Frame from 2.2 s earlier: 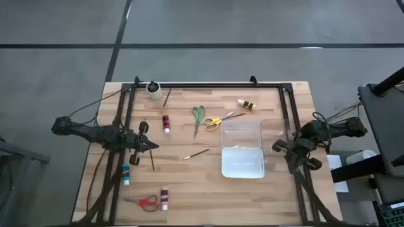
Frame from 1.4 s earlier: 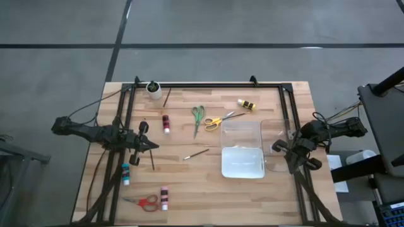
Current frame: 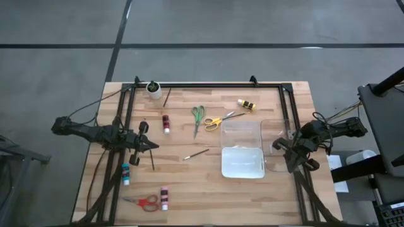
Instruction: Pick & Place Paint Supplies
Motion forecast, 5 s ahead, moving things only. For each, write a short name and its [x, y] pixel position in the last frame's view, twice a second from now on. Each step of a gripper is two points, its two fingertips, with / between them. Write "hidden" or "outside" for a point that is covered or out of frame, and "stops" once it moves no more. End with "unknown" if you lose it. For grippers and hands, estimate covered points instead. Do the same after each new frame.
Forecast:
robot's right gripper: [290, 172]/[290, 172] [276, 160]/[276, 160] [269, 159]/[269, 159] [262, 158]/[262, 158] [251, 160]/[251, 160] [237, 140]/[237, 140] [237, 128]/[237, 128] [238, 107]/[238, 107] [240, 105]/[241, 103] [239, 107]/[243, 100] [240, 107]/[244, 99]

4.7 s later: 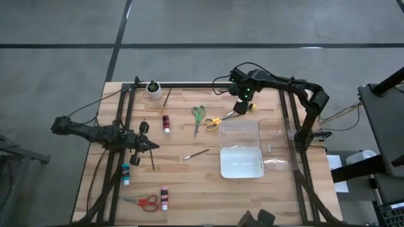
yellow paint bottle: [247, 105] [247, 105] [247, 105] [247, 105] [247, 104] [247, 104] [247, 103] [245, 99] [250, 97] [254, 96] [252, 106]
robot's right gripper: [239, 108]/[243, 100] [240, 107]/[244, 100] [242, 110]/[244, 102] [240, 108]/[243, 101] [238, 107]/[241, 99] [239, 104]/[240, 101] [239, 104]/[240, 101] [233, 93]/[235, 90] [239, 87]/[241, 84] [251, 93]/[254, 90] [251, 103]/[254, 100]

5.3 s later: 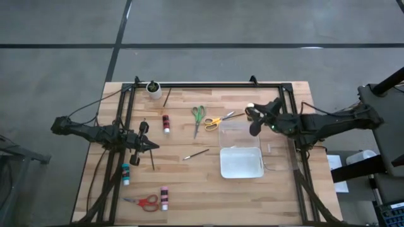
yellow paint bottle: [251, 112] [241, 120] [235, 123] [230, 125] [225, 128] stops
robot's right gripper: [247, 108]/[250, 105] [238, 118]/[240, 114] [230, 122]/[232, 118] [226, 124]/[228, 121] [222, 125]/[225, 122] [221, 127]/[224, 123] stops

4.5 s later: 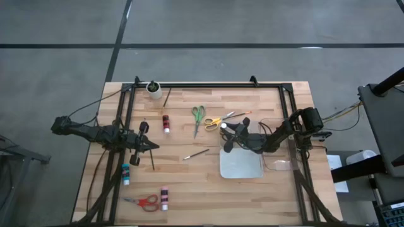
robot's right gripper: [220, 127]/[223, 123] [219, 128]/[224, 122] [220, 128]/[224, 121] [220, 129]/[223, 121] [211, 130]/[213, 121] [201, 129]/[203, 120] [206, 123]/[209, 114] [206, 116]/[208, 107] [214, 99]/[216, 89] [229, 95]/[231, 86] [232, 93]/[234, 84]

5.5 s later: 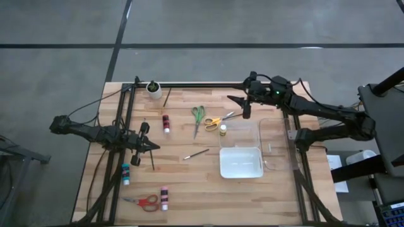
robot's left gripper: [160, 148]/[160, 148] [160, 148]/[160, 148] [160, 148]/[160, 148] [158, 133]/[158, 133] [164, 135]/[164, 135] [171, 134]/[171, 134] [170, 123]/[170, 123] [162, 130]/[166, 129] [160, 128]/[168, 126] [163, 130]/[170, 129] [165, 131]/[172, 129]

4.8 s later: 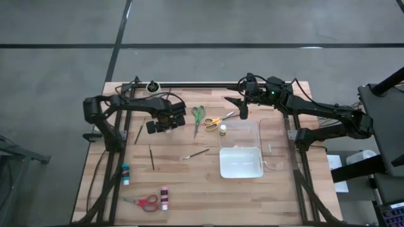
red paint bottle: [167, 124] [168, 124] [169, 124] [177, 125] [181, 137] [187, 143] [191, 145] [191, 146] [191, 146] [194, 145] [196, 143]
robot's left gripper: [165, 130]/[172, 129] [166, 131]/[172, 130] [169, 132]/[173, 131] [179, 132]/[183, 131] [184, 143]/[188, 141] [193, 152]/[197, 150] [194, 152]/[198, 149] [194, 152]/[198, 149] [194, 152]/[198, 149] [198, 149]/[202, 146] [200, 146]/[204, 142]

